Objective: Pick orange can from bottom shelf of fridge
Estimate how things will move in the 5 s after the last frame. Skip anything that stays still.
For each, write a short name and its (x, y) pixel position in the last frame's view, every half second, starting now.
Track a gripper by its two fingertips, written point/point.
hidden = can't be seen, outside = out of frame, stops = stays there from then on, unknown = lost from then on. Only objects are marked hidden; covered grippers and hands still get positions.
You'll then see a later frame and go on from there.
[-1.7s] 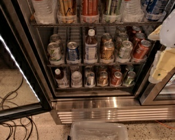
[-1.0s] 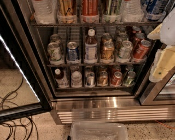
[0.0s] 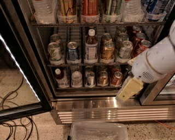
robot gripper: (118, 100)/(128, 62) (116, 100)/(126, 62) (110, 103)/(125, 70) (102, 111)/(122, 84) (97, 113)/(120, 94) (95, 109)/(119, 91) (92, 103)/(116, 89) (90, 97)/(114, 87) (92, 93)/(115, 86) (94, 90)/(110, 85) (97, 87)/(105, 84)

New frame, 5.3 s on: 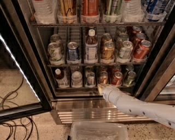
robot gripper: (98, 85)/(101, 84) (98, 83)/(101, 82) (98, 82)/(101, 81) (97, 81)/(100, 80) (97, 81)/(100, 79) (93, 84)/(99, 81) (90, 89)/(96, 86) (93, 88)/(101, 85) (97, 87)/(105, 84) (98, 86)/(108, 83) (98, 83)/(110, 79)

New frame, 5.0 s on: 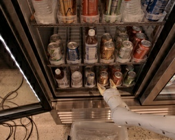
robot gripper: (98, 83)/(110, 79) (97, 81)/(110, 77) (97, 80)/(109, 76) (97, 79)/(110, 75) (96, 77)/(109, 74) (96, 77)/(108, 73) (96, 77)/(107, 73) (97, 77)/(108, 73) (98, 77)/(110, 74) (99, 77)/(111, 74) (100, 75)/(112, 73)

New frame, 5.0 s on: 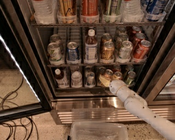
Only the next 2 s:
orange can: (106, 77) (103, 77) (101, 78) (101, 80) (99, 85)
orange can: (102, 73) (102, 74) (102, 74) (102, 76) (103, 78)
robot gripper: (100, 75)/(112, 73) (97, 76)/(109, 73) (95, 76)/(108, 74) (94, 79)/(107, 76) (92, 83)/(106, 80)

